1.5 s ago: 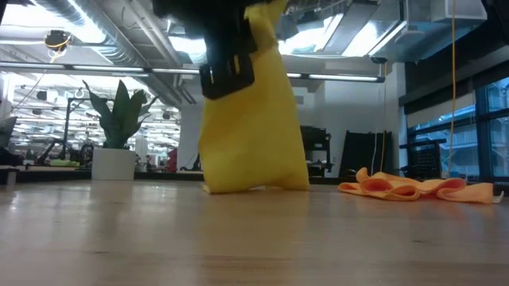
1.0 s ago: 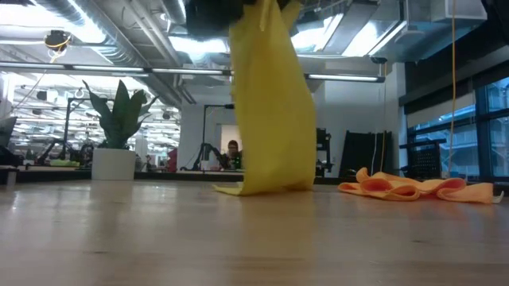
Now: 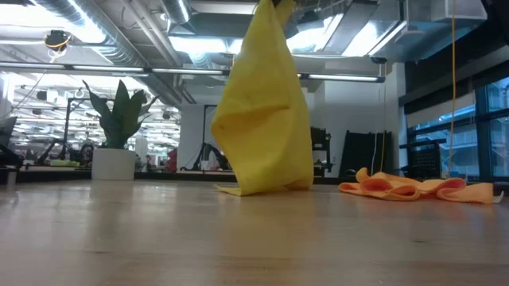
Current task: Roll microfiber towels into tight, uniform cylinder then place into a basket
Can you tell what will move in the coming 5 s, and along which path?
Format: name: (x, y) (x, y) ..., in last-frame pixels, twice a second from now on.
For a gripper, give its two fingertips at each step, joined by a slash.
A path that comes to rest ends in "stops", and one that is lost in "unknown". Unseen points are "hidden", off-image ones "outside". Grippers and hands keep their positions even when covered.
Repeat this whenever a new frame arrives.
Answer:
yellow microfiber towel: (264, 110) (259, 109) (254, 109) (255, 109) (256, 108) (255, 107) (250, 105) stops
robot's left gripper: outside (223, 85)/(220, 92) (220, 97)/(220, 105) (224, 84)/(224, 92) (225, 108)/(224, 115) (212, 113)/(212, 121) (208, 108)/(210, 116) (210, 111)/(212, 118) (219, 98)/(221, 105) (221, 98)/(223, 104) (226, 108)/(227, 111)
robot's right gripper: (269, 10)/(270, 10) (263, 6)/(264, 6) (263, 5)/(263, 6) (263, 6)/(263, 6) (263, 6)/(263, 7) (261, 5)/(261, 5) (250, 1)/(251, 1) outside stops

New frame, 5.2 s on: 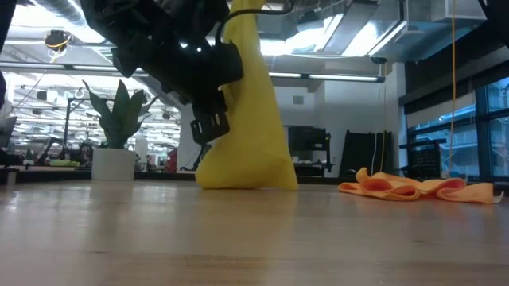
yellow microfiber towel: (247, 106) (241, 100) (227, 91) (227, 101) (238, 115) (239, 141) (227, 168) (223, 180) stops
robot's left gripper: (225, 109)/(225, 109) (214, 79)/(214, 79) (197, 30)/(197, 30) (199, 41)/(199, 41) (197, 42)/(197, 42) (178, 79)/(178, 79) (89, 135)/(89, 135) (69, 165)/(69, 165) (77, 161)/(77, 161) stops
robot's right gripper: outside (249, 1)/(250, 2) (267, 17)/(268, 17) (277, 27)/(278, 27) (301, 54)/(301, 54) (317, 101)/(317, 100) (317, 168)/(317, 167) (320, 174)/(319, 174) (315, 172)/(315, 172) (303, 166)/(304, 166) (303, 167)/(304, 166)

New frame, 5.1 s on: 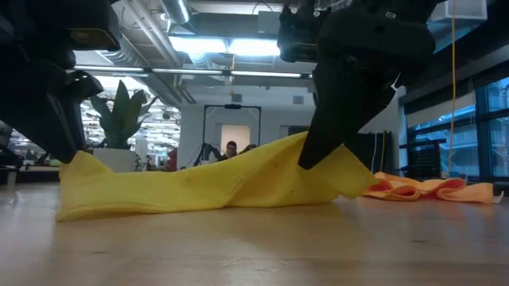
yellow microfiber towel: (221, 180) (199, 200) (195, 204) (195, 204) (193, 203) (189, 202) (192, 204) stops
robot's left gripper: (82, 160)/(73, 161) (41, 128)/(25, 124) (54, 116)/(39, 112) (69, 113)/(56, 110) stops
robot's right gripper: (303, 167)/(304, 166) (306, 112)/(301, 126) (371, 158)/(348, 160) (385, 216)/(367, 203) (377, 217)/(359, 206) (360, 211)/(354, 206) (347, 197)/(347, 197) (348, 152)/(345, 152) (354, 189)/(333, 185) (334, 204)/(311, 191) (314, 231)/(298, 212)

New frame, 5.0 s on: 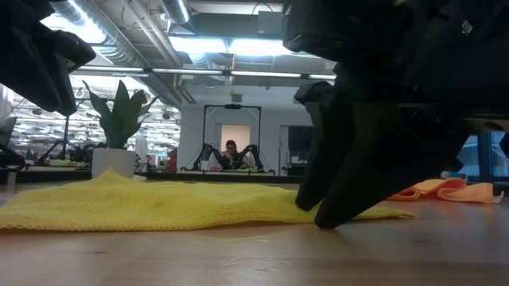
yellow microfiber towel: (193, 205) (190, 204) (187, 202) (188, 192) (188, 175) (189, 164) (192, 170) (185, 181) (183, 184) stops
robot's left gripper: (69, 112)/(56, 108) (69, 112)/(56, 108) (69, 112)/(56, 108) (69, 112)/(56, 108) (69, 112)/(56, 108) (68, 111)/(55, 108) (67, 111)/(54, 107) (67, 111)/(53, 107) (100, 140)/(92, 142) (125, 168)/(121, 173) (131, 175)/(127, 180)
robot's right gripper: (314, 231)/(298, 212) (300, 220)/(293, 209) (298, 216)/(298, 215) (279, 167)/(279, 167) (258, 98)/(258, 98) (231, 111)/(231, 111) (227, 120)/(227, 120) (221, 128)/(223, 126) (240, 137)/(243, 133) (260, 125)/(258, 125) (283, 111)/(276, 112)

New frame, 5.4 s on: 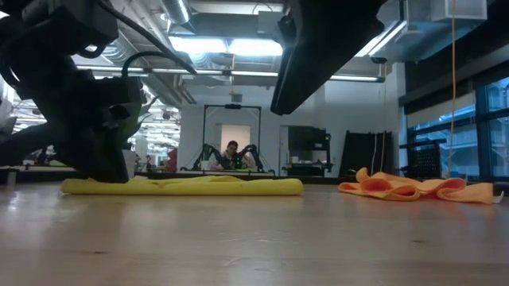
yellow microfiber towel: (182, 185) (182, 185) (185, 185) (183, 180) (172, 180) (172, 182) (172, 183) (172, 183) (174, 183) (164, 185) (144, 187)
robot's left gripper: (125, 183)/(119, 188) (124, 183)/(120, 187) (130, 181)/(130, 181) (138, 160)/(138, 160) (108, 167)/(108, 167) (95, 176)/(97, 179) (111, 132)/(114, 134) (119, 154)/(122, 155) (103, 187)/(105, 188) (99, 191)/(99, 190) (95, 175)/(91, 171)
robot's right gripper: (282, 111)/(276, 112) (282, 111)/(276, 112) (282, 111)/(276, 112) (281, 114)/(275, 115) (275, 112)/(270, 113) (267, 110)/(262, 111) (252, 112)/(250, 110) (252, 176)/(256, 172) (265, 195)/(269, 190) (261, 183)/(266, 177) (251, 162)/(257, 158)

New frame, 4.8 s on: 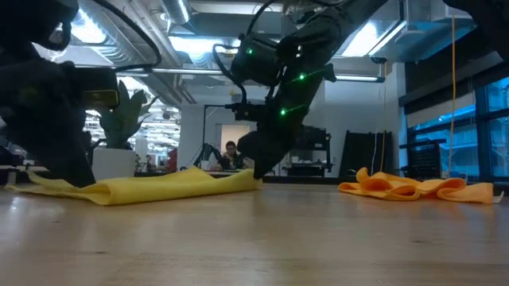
yellow microfiber towel: (145, 187) (144, 187) (144, 187) (144, 187) (145, 188) (135, 188) (127, 187) stops
robot's left gripper: (94, 193)/(92, 190) (89, 149)/(84, 145) (73, 163)/(71, 164) (63, 179)/(61, 180) (57, 185)/(55, 185) (51, 199)/(48, 200) (49, 198)/(46, 197) (67, 172)/(59, 169) (57, 161)/(46, 158) stops
robot's right gripper: (256, 178)/(262, 173) (233, 138)/(239, 137) (165, 139)/(170, 143) (160, 182)/(166, 184) (175, 192)/(181, 194) (177, 193)/(183, 195) (206, 192)/(210, 194) (204, 154)/(206, 155) (201, 146)/(197, 145) (187, 152)/(176, 151) (188, 206)/(177, 186)

